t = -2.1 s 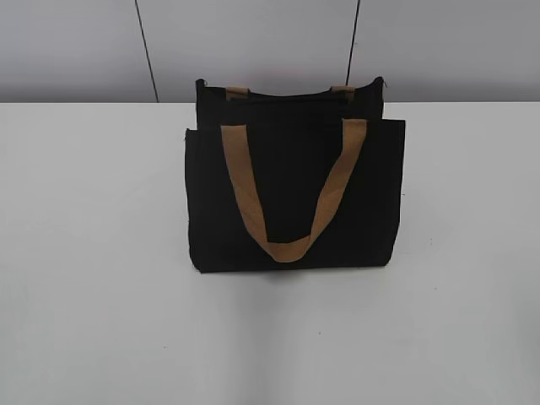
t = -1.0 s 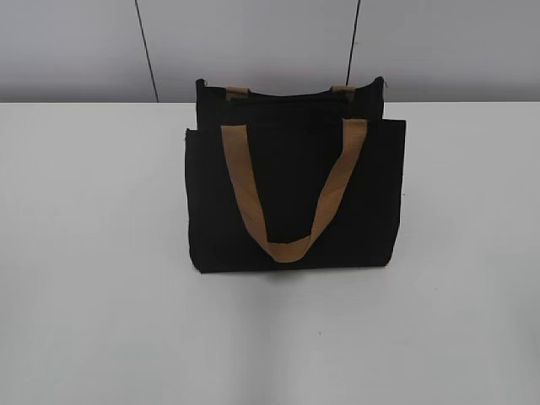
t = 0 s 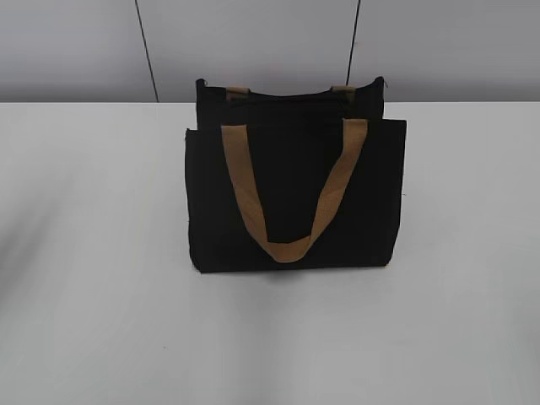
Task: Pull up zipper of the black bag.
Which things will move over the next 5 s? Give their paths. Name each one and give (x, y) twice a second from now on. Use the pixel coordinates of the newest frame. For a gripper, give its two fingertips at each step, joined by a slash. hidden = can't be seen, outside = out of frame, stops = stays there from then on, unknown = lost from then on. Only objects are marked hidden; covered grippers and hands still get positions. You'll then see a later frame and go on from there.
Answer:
metal zipper pull with ring: hidden hidden hidden hidden hidden hidden hidden hidden (176, 123) (166, 96) (170, 78)
robot's left gripper: outside (67, 125)/(86, 126) (136, 166)/(152, 170) (159, 197)/(175, 204) (179, 180)/(198, 192) (194, 175)/(211, 190) (201, 179)/(216, 194) (206, 179)/(215, 188) (201, 174)/(202, 174) (155, 99)/(156, 100) (133, 45)/(133, 45)

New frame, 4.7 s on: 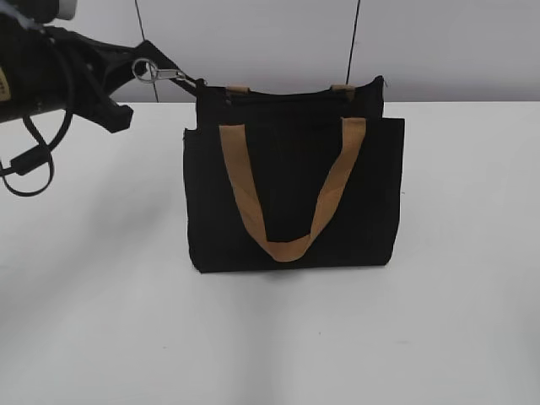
metal zipper pull with ring: (157, 73) (180, 83) (203, 94) (203, 91) (204, 91) (205, 91) (205, 90) (203, 88) (200, 86) (197, 87) (208, 98)
robot's left gripper: (138, 59)/(138, 59) (148, 37)/(148, 37) (173, 43)/(174, 43) (175, 39)/(175, 39) (174, 39)/(175, 39) (174, 39)/(175, 39) (174, 39)/(175, 39) (174, 39)/(175, 39) (174, 41)/(174, 41) (145, 98)/(146, 98) (136, 110)/(136, 110)
robot's right gripper: outside outside outside (375, 175)/(391, 152) (219, 139)/(230, 117) (206, 150)/(217, 130) (203, 139)/(216, 121) (199, 125)/(207, 116) (203, 119)/(203, 119) (200, 109)/(200, 109) (238, 117)/(238, 117)

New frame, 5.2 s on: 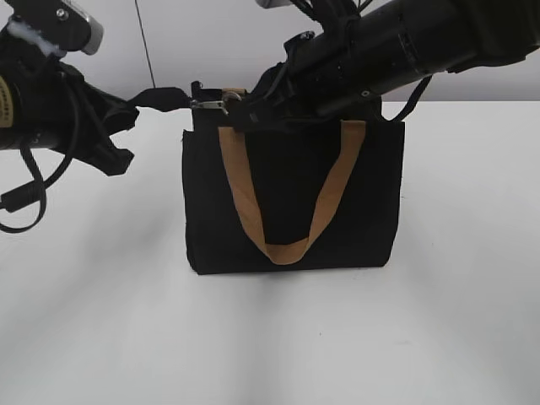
metal zipper pull with ring: (214, 104) (220, 110) (264, 107) (312, 106) (360, 105) (365, 105) (351, 108) stops
robot's left gripper: (131, 116)/(131, 116) (116, 134)/(116, 134) (117, 133)/(117, 133) (115, 136)/(115, 136) (115, 135)/(115, 135) (116, 134)/(116, 134) (103, 125)/(131, 139) (46, 147)/(86, 156) outside outside outside
robot's right gripper: (238, 120)/(238, 120) (242, 123)/(242, 123) (283, 122)/(283, 122) (339, 121)/(339, 121) (383, 119)/(383, 119) (389, 121)/(389, 121) (389, 106)/(410, 100) (391, 142)/(416, 129) (481, 168)/(514, 148) outside/(474, 100) outside

